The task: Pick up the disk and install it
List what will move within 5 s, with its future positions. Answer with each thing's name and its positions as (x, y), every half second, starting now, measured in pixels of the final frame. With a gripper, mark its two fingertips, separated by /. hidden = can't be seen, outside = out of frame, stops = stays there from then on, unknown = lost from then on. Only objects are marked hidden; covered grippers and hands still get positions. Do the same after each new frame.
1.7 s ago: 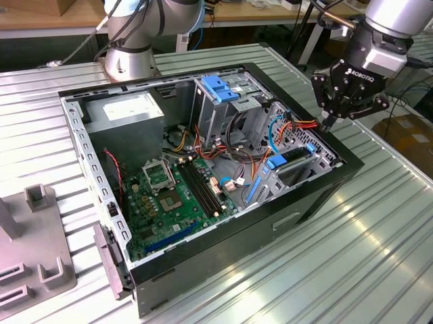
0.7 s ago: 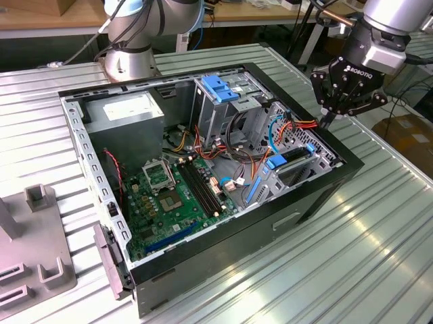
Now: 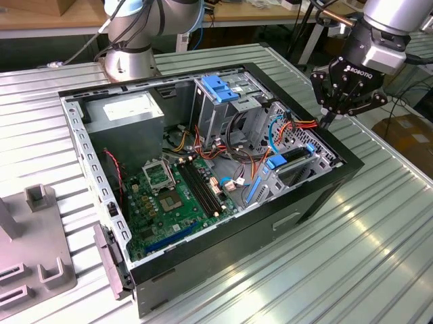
gripper: (324, 122)/(324, 123) (324, 122)/(324, 122) (321, 120)/(321, 120) (318, 118)/(322, 119) (316, 118)/(324, 120) (315, 117)/(323, 119) (315, 117)/(322, 118) (315, 117)/(322, 119) (315, 120)/(323, 121) stops

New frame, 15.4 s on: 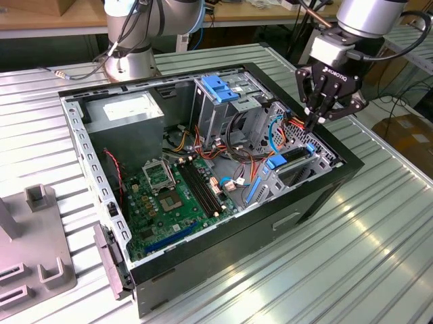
multicoloured power cable with black connector: (295, 124) (294, 124) (293, 125) (293, 125) (294, 126) (292, 128) (291, 129) (290, 130) stops
gripper: (310, 125)/(313, 126) (309, 125)/(312, 127) (307, 126)/(310, 128) (307, 127)/(309, 129) (308, 128)/(310, 130) (308, 130)/(311, 132) (305, 131)/(307, 134) (304, 133)/(306, 135) (304, 136)/(306, 138) stops

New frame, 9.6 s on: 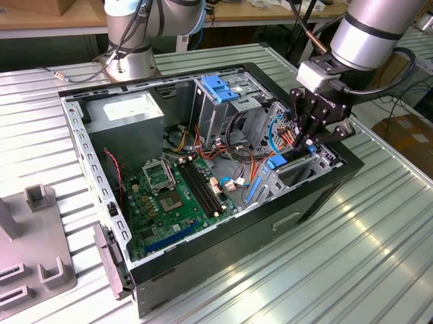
gripper: (300, 144)/(302, 147) (300, 144)/(302, 147) (299, 142)/(304, 147) (300, 140)/(305, 145) (303, 142)/(303, 142) (303, 142)/(303, 142) (303, 142)/(303, 142) (303, 142)/(303, 142) (304, 139)/(304, 139) (307, 135)/(307, 135) (309, 131)/(309, 131)

